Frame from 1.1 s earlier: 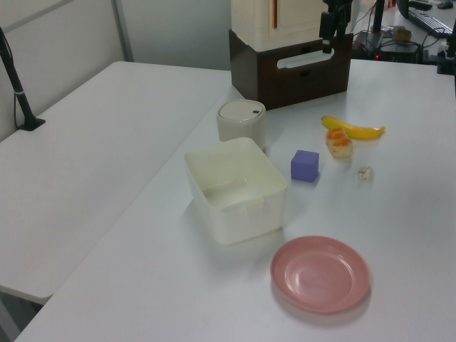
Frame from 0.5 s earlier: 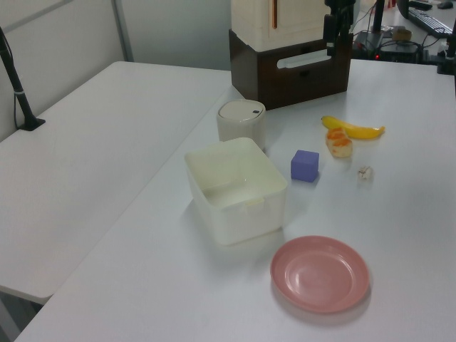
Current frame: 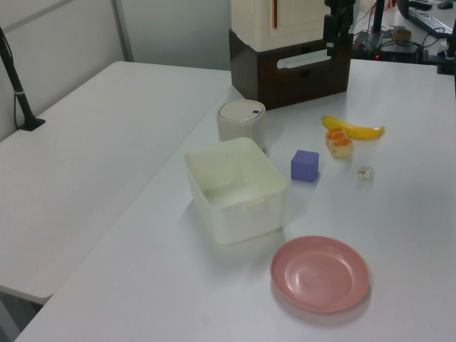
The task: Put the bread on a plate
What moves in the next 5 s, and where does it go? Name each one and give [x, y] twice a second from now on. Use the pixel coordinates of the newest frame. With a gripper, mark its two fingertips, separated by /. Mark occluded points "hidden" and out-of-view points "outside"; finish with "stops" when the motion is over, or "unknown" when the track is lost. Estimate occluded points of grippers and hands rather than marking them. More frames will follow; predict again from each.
orange-topped bread roll: [339, 143] [339, 143] [339, 143] [339, 143] [339, 143] [339, 143] [339, 143] [339, 141] [330, 117] [322, 152] [324, 206]
gripper: [343, 45]/[332, 56] [343, 52]/[333, 64] [340, 73]/[331, 85] [336, 92]/[330, 106] [348, 94]/[328, 105] [343, 118]/[319, 126] [351, 130]/[329, 141] [346, 141]/[329, 149] [337, 116]/[322, 123] [327, 146]/[315, 159] [329, 197]/[318, 215]

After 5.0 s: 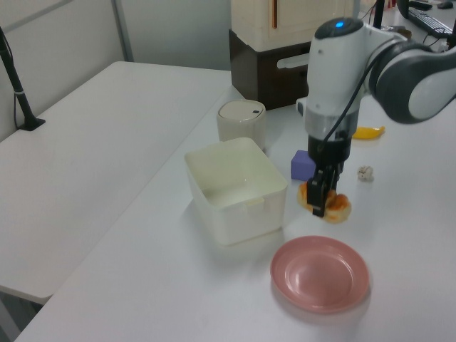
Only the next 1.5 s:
orange-topped bread roll: [324, 202] [322, 254] stops
gripper: [329, 194]/[318, 212] [329, 219]/[314, 248] [330, 168]/[317, 193] [341, 77]/[336, 91]

